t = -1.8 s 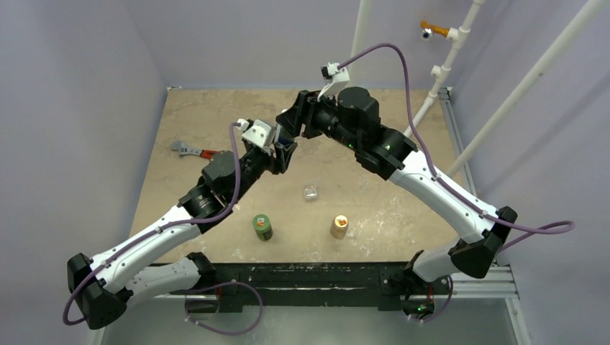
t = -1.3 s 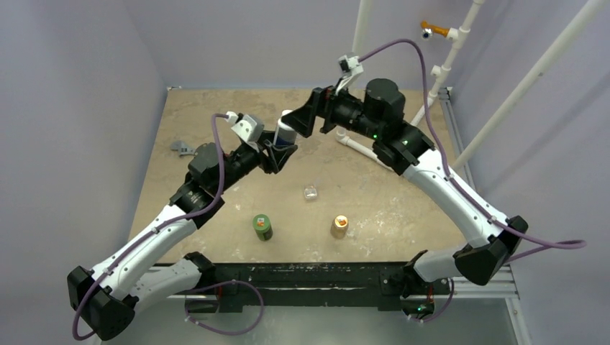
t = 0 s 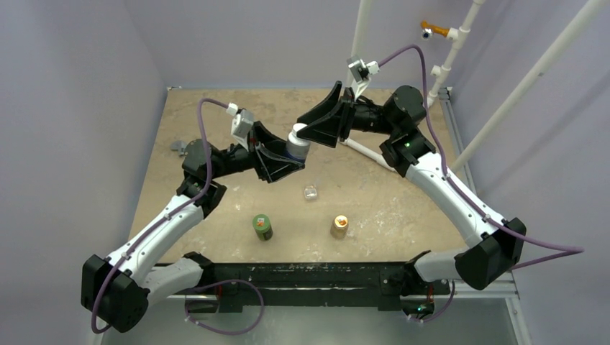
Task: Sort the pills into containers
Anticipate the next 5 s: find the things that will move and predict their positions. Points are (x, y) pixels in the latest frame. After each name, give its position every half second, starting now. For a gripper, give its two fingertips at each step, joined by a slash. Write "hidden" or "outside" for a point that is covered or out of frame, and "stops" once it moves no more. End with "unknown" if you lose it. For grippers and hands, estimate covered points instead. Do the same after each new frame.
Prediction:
white pill bottle with blue label: (297, 142) (298, 142) (297, 139) (292, 135) (291, 133) (296, 136) (299, 147) (300, 147) (300, 147) (295, 137) (289, 128)
robot's left gripper: (301, 152)/(303, 164) (303, 152)/(304, 163) (302, 150)/(304, 161) (292, 139)/(302, 149) (281, 135)/(295, 143) (283, 133)/(296, 143) (300, 151)/(306, 163) (304, 156)/(306, 169) (305, 156)/(307, 169) (296, 144)/(303, 154) (281, 131)/(295, 140)
robot's right gripper: (298, 135)/(297, 124) (298, 136)/(298, 126) (297, 133)/(297, 127) (287, 120)/(293, 117) (283, 119)/(293, 119) (291, 114)/(314, 113) (296, 138)/(303, 122) (297, 144)/(299, 128) (295, 140)/(296, 134) (294, 127)/(298, 123) (287, 120)/(294, 119)

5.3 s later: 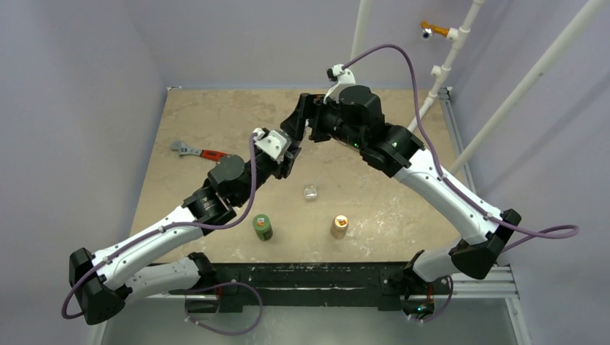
white pill bottle with blue label: (293, 134) (300, 146) (301, 150) (322, 146) (346, 154) (353, 162) (353, 162) hidden hidden hidden hidden
robot's left gripper: (288, 136)/(301, 147) (295, 144)/(306, 157) (298, 148)/(308, 162) (287, 145)/(308, 168) (266, 159)/(291, 170) (263, 163)/(288, 170) (269, 167)/(293, 174) (280, 168)/(288, 168) (292, 179)/(295, 179) (299, 190)/(300, 190) (301, 192)/(301, 191)
robot's right gripper: (282, 124)/(304, 122) (287, 144)/(303, 139) (296, 150)/(307, 146) (315, 140)/(328, 139) (344, 152)/(357, 155) (348, 158)/(359, 161) (343, 156)/(365, 161) (337, 151)/(346, 152) (325, 173)/(327, 173) (323, 177)/(325, 177) (321, 178)/(322, 178)

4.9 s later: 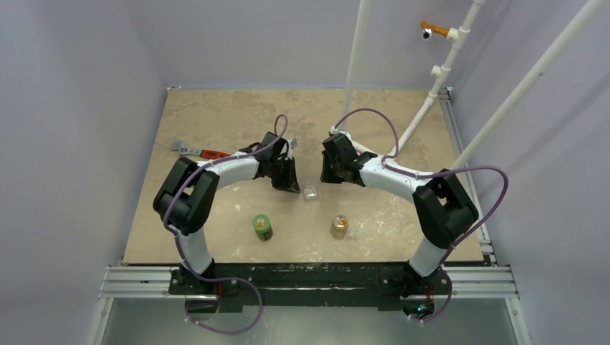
robot's right gripper: (321, 179)/(323, 179) (317, 178)/(319, 178) (314, 180)/(316, 180) (314, 183)/(317, 183) (319, 180)/(323, 181) (320, 182)/(322, 182) (319, 186)/(320, 186) (315, 188)/(316, 188) (314, 190)/(315, 190) (316, 189)/(317, 189) (322, 182)/(323, 183)

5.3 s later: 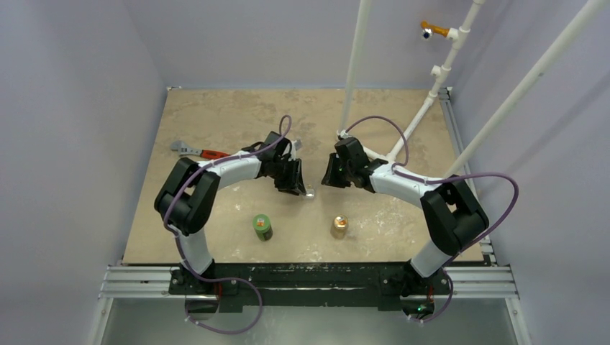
robot's right gripper: (322, 182)/(324, 182) (321, 182)/(323, 183) (321, 182)/(322, 182) (321, 182)/(322, 182) (319, 181)/(321, 181) (316, 183)/(319, 184) (313, 184)/(318, 185) (312, 186)/(317, 187) (310, 185)/(312, 186) stops

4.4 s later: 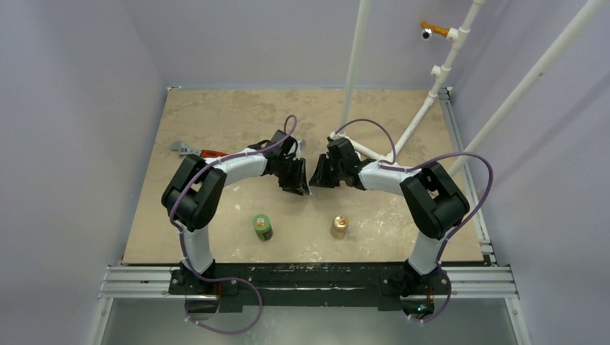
robot's left gripper: (305, 194)/(309, 193) (304, 185)/(308, 184) (302, 182)/(306, 182) (301, 183)/(304, 182) (301, 184)/(303, 184) (302, 184)/(303, 184) (300, 181)/(302, 181) (289, 173)/(294, 172) (289, 175)/(295, 174) stops
robot's right gripper: (310, 184)/(311, 184) (310, 184)/(311, 184) (310, 184)/(311, 184) (310, 184)/(311, 184) (310, 184)/(310, 184) (309, 184)/(310, 184) (308, 185)/(314, 186) (303, 193)/(318, 193) (298, 188)/(314, 188) (297, 194)/(311, 192) (300, 195)/(309, 194)

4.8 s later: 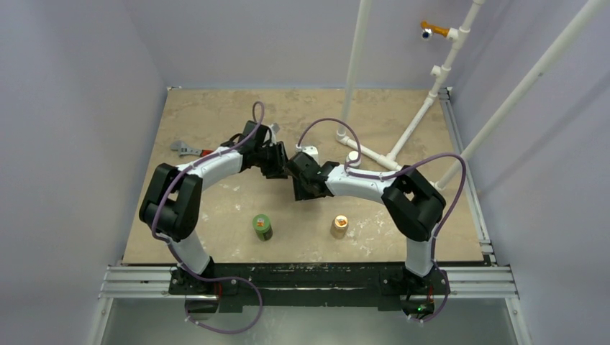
robot's left gripper: (289, 176)/(295, 174) (294, 186)/(300, 183) (298, 183)/(304, 180) (301, 180)/(306, 176) (302, 178)/(305, 176) (303, 179)/(305, 178) (300, 180)/(303, 178) (300, 180)/(303, 178) (300, 179)/(303, 177) (292, 183)/(304, 176) (275, 177)/(296, 171)
robot's right gripper: (300, 196)/(309, 194) (300, 197)/(309, 196) (301, 186)/(310, 186) (299, 184)/(307, 184) (299, 183)/(307, 183) (302, 183)/(309, 185) (306, 179)/(315, 182) (315, 182)/(317, 183) (316, 181)/(316, 181) (317, 181)/(317, 181) (324, 185)/(324, 185)

